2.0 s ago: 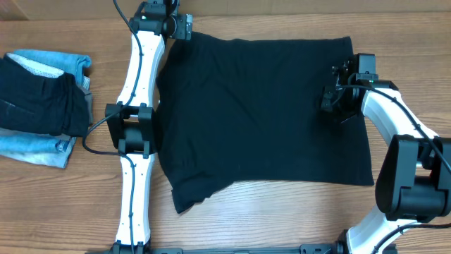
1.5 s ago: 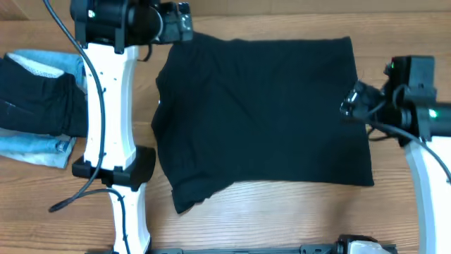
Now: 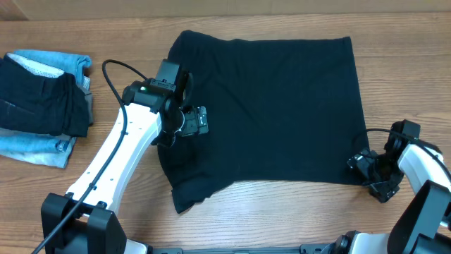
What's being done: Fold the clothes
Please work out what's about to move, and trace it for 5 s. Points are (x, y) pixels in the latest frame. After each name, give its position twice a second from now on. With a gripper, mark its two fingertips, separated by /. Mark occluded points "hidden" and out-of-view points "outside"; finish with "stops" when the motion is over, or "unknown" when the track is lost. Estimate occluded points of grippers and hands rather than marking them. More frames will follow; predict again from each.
robot's left gripper: (168, 137)/(203, 129) (151, 140)/(183, 124) (169, 212)/(193, 204) (180, 212)/(189, 208) (188, 191)/(188, 191) (181, 151)/(186, 149) (194, 160)/(194, 160) (211, 175)/(220, 184) (211, 180)/(219, 187) (208, 179)/(211, 181) (216, 155)/(221, 162)
robot's right gripper: (354, 170)/(374, 195) (362, 173)/(366, 177) (363, 168)/(366, 173) stops

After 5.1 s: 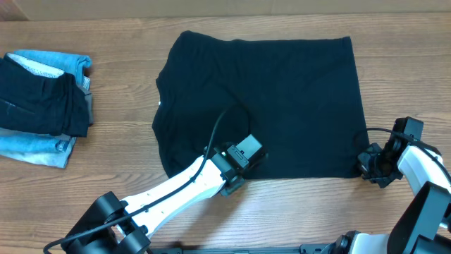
robot's left gripper: (216, 167)/(222, 175) (210, 181)/(218, 190) (209, 185)/(211, 187) (206, 166)/(206, 166) (218, 146)/(219, 148) (199, 127)/(218, 146) (194, 156)/(195, 156) (195, 166)/(195, 166) (183, 140)/(192, 140) (162, 177)/(192, 169) (159, 175)/(180, 166)

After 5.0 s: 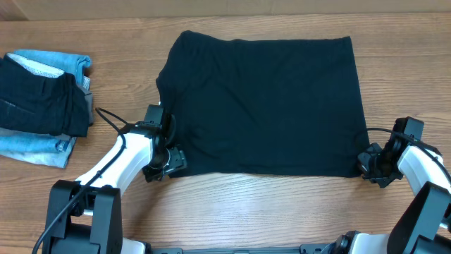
black t-shirt: (261, 107) (261, 107) (254, 114) (253, 104) (252, 96) stops
robot's left gripper: (159, 175)/(180, 166) (173, 173)/(174, 172) (171, 183)/(171, 183) (159, 163)/(159, 163) (157, 134)/(157, 134) (157, 130)/(158, 129) (149, 108)/(172, 100) (189, 142)/(189, 142) (187, 133)/(187, 133) (192, 110)/(192, 110) (195, 111)/(195, 111)
robot's right gripper: (362, 168)/(366, 173) (362, 168)/(366, 173) (356, 169)/(356, 169) (364, 151)/(364, 151) (365, 129)/(365, 129) (359, 121)/(359, 121) (342, 95)/(363, 114) (349, 125)/(349, 125) (349, 124)/(349, 124) (334, 126)/(334, 126) (324, 124)/(324, 124)

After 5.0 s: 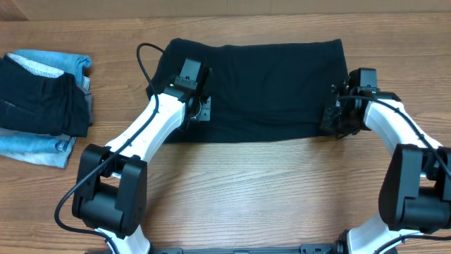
black t-shirt: (252, 94) (252, 94) (252, 94) (252, 94) (252, 94) (252, 94) (256, 94) (273, 95) (271, 95) (261, 96) (251, 96)
robot's left gripper: (195, 111)/(195, 111) (197, 116)/(197, 116) (196, 116)/(197, 116) (196, 116)/(198, 116) (194, 94)/(195, 94) (208, 110)/(208, 110) (207, 116)/(208, 116) (198, 103)/(198, 103) (186, 132)/(186, 132) (154, 129)/(155, 129) (148, 131)/(150, 131)
robot's right gripper: (324, 124)/(324, 124) (323, 125)/(323, 125) (330, 83)/(334, 84) (337, 111)/(337, 111) (339, 93)/(339, 93) (320, 108)/(320, 108) (332, 116)/(332, 116) (358, 118)/(358, 118) (353, 118)/(354, 118) (322, 121)/(323, 121) (342, 119)/(346, 121)

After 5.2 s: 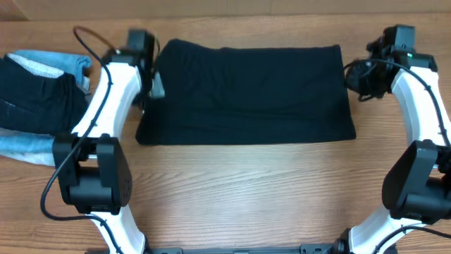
robot's left gripper: (140, 105)/(148, 103) (166, 84)/(175, 83) (166, 100)/(167, 100) (137, 38)/(157, 35) (159, 51)/(172, 52) (164, 55)/(175, 57) (167, 45)/(173, 47) (160, 42)/(174, 45) (160, 47)/(174, 50) (162, 48)/(175, 50) (166, 48)/(171, 49)
robot's right gripper: (349, 85)/(350, 85) (319, 78)/(319, 78) (317, 101)/(317, 101) (317, 101)/(317, 101) (317, 101)/(317, 101) (317, 101)/(317, 101) (324, 53)/(335, 56) (333, 51)/(348, 54) (331, 50)/(342, 51) (327, 49)/(344, 52) (330, 53)/(338, 54)

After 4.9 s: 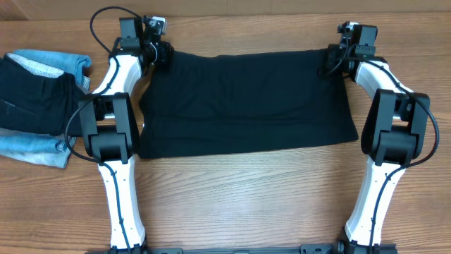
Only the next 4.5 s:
black t-shirt: (247, 102) (247, 102) (247, 102) (247, 102) (247, 103) (247, 107) (247, 115) (247, 122) (246, 124) (245, 131)
robot's left gripper: (164, 48)/(173, 50) (167, 41)/(167, 41) (163, 53)/(174, 55) (167, 48)/(167, 49) (163, 49)/(163, 49) (161, 70)/(161, 70) (150, 80)/(150, 80) (163, 110)/(163, 110) (154, 114)/(154, 114) (154, 144)/(155, 144)
robot's right gripper: (329, 53)/(339, 55) (334, 53)/(334, 53) (333, 55)/(333, 55) (333, 55)/(333, 55) (337, 48)/(337, 48) (344, 63)/(344, 63) (344, 77)/(344, 77) (350, 97)/(350, 97) (346, 118)/(346, 118) (345, 123)/(345, 123)

